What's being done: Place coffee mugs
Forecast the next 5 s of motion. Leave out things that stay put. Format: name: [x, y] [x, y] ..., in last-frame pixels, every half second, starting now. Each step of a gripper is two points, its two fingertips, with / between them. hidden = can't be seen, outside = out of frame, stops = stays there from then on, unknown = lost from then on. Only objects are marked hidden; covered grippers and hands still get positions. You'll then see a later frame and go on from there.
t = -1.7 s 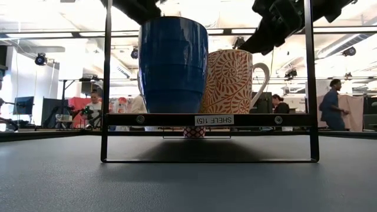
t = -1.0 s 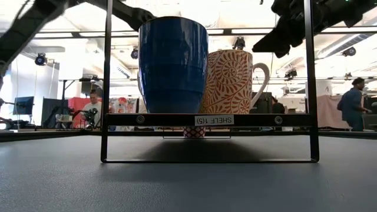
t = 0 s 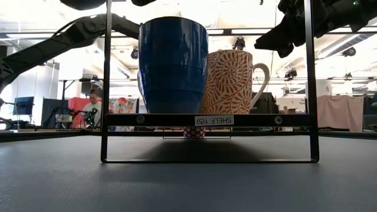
red and white patterned mug: [194, 124] [194, 124] [194, 123] [193, 122] [192, 121] hidden hidden hidden hidden [143, 54] [122, 42]
robot's left gripper: [193, 104]/[193, 102] [190, 107]/[190, 106] [188, 107]/[188, 106] [187, 111]/[187, 110] [188, 111]/[188, 111] [189, 103]/[189, 103] [174, 98]/[174, 98] [166, 93]/[166, 93] [157, 76]/[157, 76] [146, 55]/[146, 55] [124, 34]/[124, 34]
robot's right gripper: [256, 42]/[255, 45] [256, 42]/[255, 45] [256, 43]/[255, 46] [256, 43]/[255, 46] [255, 44]/[254, 47] [255, 44]/[254, 47] [255, 43]/[254, 47] [255, 44]/[254, 47] [255, 44]/[254, 47] [259, 39]/[257, 43] [269, 7]/[265, 14]

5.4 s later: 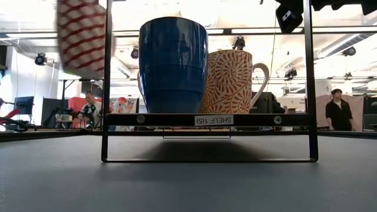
red and white patterned mug: [84, 37] [31, 66] [49, 100] [45, 107] stops
robot's left gripper: [95, 33]/[95, 33] [55, 58]/[54, 57] [67, 81]/[67, 81] [65, 92]/[64, 91] [64, 94]/[62, 93] [86, 78]/[78, 72] [95, 54]/[85, 49] [100, 5]/outside outside outside outside
robot's right gripper: outside outside outside outside outside outside outside outside outside outside [18, 11]/[31, 17]

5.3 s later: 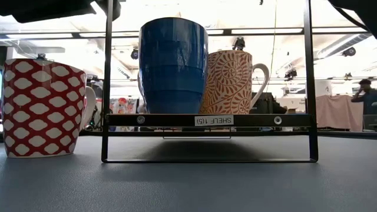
robot's left gripper: outside outside outside [33, 18]/outside [28, 68]/[17, 68] [20, 66]/[18, 66] [59, 56]/[59, 56] [57, 83]/[57, 83] [37, 89]/[37, 89] [8, 73]/[8, 73] [3, 33]/[3, 33]
robot's right gripper: [15, 9]/[28, 15] outside/[41, 5] outside outside outside outside outside outside outside outside outside

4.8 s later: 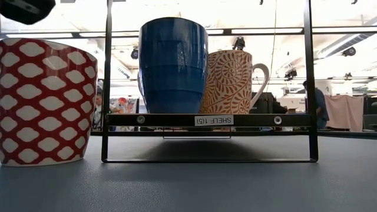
red and white patterned mug: [45, 102] [45, 102] [42, 101] [32, 95] [27, 93] [30, 94] [35, 95] [30, 90] [30, 86] [32, 83] [33, 81]
robot's left gripper: outside [71, 37]/[71, 37] [68, 67]/[68, 67] [46, 55]/[46, 55] [32, 54]/[32, 54] [19, 32]/[19, 32] [77, 61]/[77, 61] [62, 74]/[62, 74] [48, 72]/[48, 72] [43, 65]/[43, 65] [34, 55]/[34, 55]

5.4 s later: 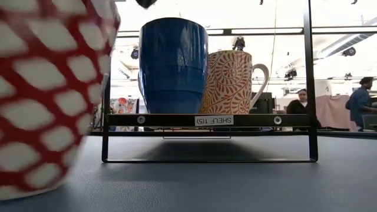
red and white patterned mug: [34, 80] [15, 3] hidden [283, 1] [308, 16] [308, 45] [281, 54] [272, 56] [270, 62] [268, 65] [267, 70]
robot's left gripper: [18, 53]/[18, 53] outside outside outside outside outside outside outside stops
robot's right gripper: outside outside outside outside outside [329, 7]/[328, 7] [293, 15]/[293, 15] [282, 16]/[281, 16] [284, 23]/[283, 23] [280, 26]/[279, 26] [269, 21]/[262, 28]

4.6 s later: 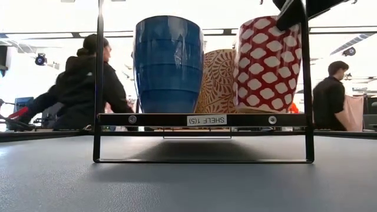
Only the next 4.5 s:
red and white patterned mug: [267, 65] [266, 71] [266, 71] [264, 70] [252, 69] [242, 69] [236, 68] stops
robot's left gripper: outside outside outside outside outside outside outside outside [152, 34]/[152, 34] [148, 49]/[148, 49]
robot's right gripper: [277, 27]/[275, 28] [268, 13]/[261, 21] outside [312, 51]/[312, 51] [289, 50]/[289, 50] [275, 45]/[275, 45] [268, 40]/[268, 40] [269, 23]/[269, 23] [247, 31]/[247, 31] [235, 39]/[235, 39]

